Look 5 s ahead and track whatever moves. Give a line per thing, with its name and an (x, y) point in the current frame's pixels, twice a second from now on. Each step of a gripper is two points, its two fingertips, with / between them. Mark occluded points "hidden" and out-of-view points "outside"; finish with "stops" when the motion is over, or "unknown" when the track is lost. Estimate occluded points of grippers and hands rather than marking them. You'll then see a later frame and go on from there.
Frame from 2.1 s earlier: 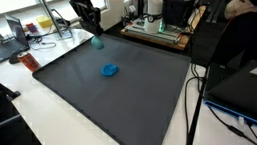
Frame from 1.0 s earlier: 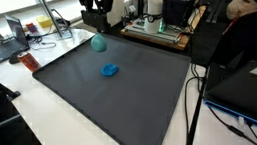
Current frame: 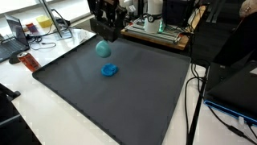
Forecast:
teal spoon with black block handle: (104, 41) (109, 51) (105, 62) (102, 69) (101, 71) (102, 72) (101, 72) (99, 74) (98, 71) (101, 67) (101, 62)
gripper: (100, 28)/(109, 34) (111, 40)/(119, 49) (105, 55)/(112, 64) (103, 63)/(109, 72) (103, 66)/(110, 74) (102, 68)/(109, 75) (97, 65)/(106, 71) (93, 66)/(102, 71) (91, 63)/(99, 68) (95, 59)/(102, 62) (96, 54)/(103, 57)

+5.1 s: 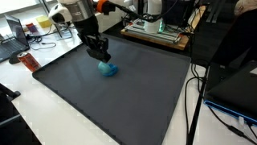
teal spoon with black block handle: (102, 62) (100, 60) (99, 60) (97, 59) (96, 59) (94, 57) (92, 56) (90, 57) (89, 58) (88, 60) (85, 60)
gripper: (96, 53)/(103, 56) (94, 52)/(101, 54) (91, 51)/(98, 52) (88, 51)/(95, 51) (88, 52)/(95, 51) (88, 52)/(95, 51) (86, 51)/(90, 48) (84, 53)/(87, 50) (83, 56)/(85, 52) (83, 58)/(85, 54) (81, 59)/(82, 55)

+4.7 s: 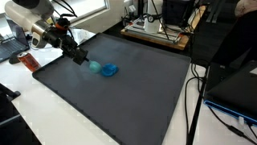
teal spoon with black block handle: (88, 61) (82, 59) (78, 58) (81, 57) (90, 54) (99, 50) (105, 50) (100, 55) (94, 61) (94, 66) (99, 67)
gripper: (82, 59)/(84, 55) (77, 57)/(79, 53) (71, 52)/(73, 50) (75, 51)/(78, 50) (85, 44)/(88, 44) (94, 39)/(97, 39) (99, 40)/(101, 42) (98, 40)/(101, 42) (89, 50)/(92, 53) (88, 57)/(92, 62) (92, 59)/(97, 63)

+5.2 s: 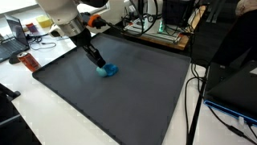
teal spoon with black block handle: (101, 66) (105, 63) (106, 59) (109, 54) (111, 51) (113, 51) (114, 54) (115, 57) (114, 57) (112, 57) (109, 55)
blue dough lump: (110, 70) (114, 67) (116, 65) (117, 63) (119, 62) (120, 62) stops
gripper: (95, 58)/(99, 62) (99, 54)/(103, 58) (100, 50)/(105, 54) (102, 46)/(107, 49) (105, 43)/(111, 45) (108, 44)/(115, 45) (109, 48)/(116, 49) (109, 52)/(116, 52) (108, 53)/(115, 52) (104, 53)/(111, 53) (102, 48)/(110, 49)

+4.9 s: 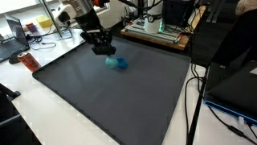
teal spoon with black block handle: (108, 56) (110, 53) (113, 49) (116, 51) (121, 57) (124, 63) (122, 65) (120, 67) (120, 68) (119, 68) (118, 67)
gripper: (101, 50)/(109, 50) (107, 40)/(115, 42) (107, 39)/(115, 41) (108, 41)/(116, 42) (114, 49)/(122, 53) (118, 55)/(126, 61) (118, 61)/(124, 68) (118, 61)/(123, 69) (117, 63)/(121, 71) (115, 62)/(119, 69) (109, 59)/(115, 65)

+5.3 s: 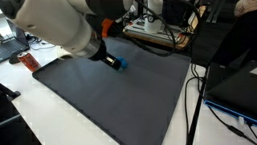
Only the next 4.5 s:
teal spoon with black block handle: (117, 66) (113, 64) (107, 62) (102, 60) (101, 60) (100, 59) (99, 57) (97, 52) stops
gripper: (107, 58)/(114, 63) (104, 58)/(110, 61) (98, 56)/(104, 59) (94, 55)/(99, 56) (91, 53)/(96, 54) (91, 54)/(96, 55) (91, 52)/(96, 52) (87, 47)/(91, 45) (89, 48)/(92, 45) (91, 49)/(93, 45)

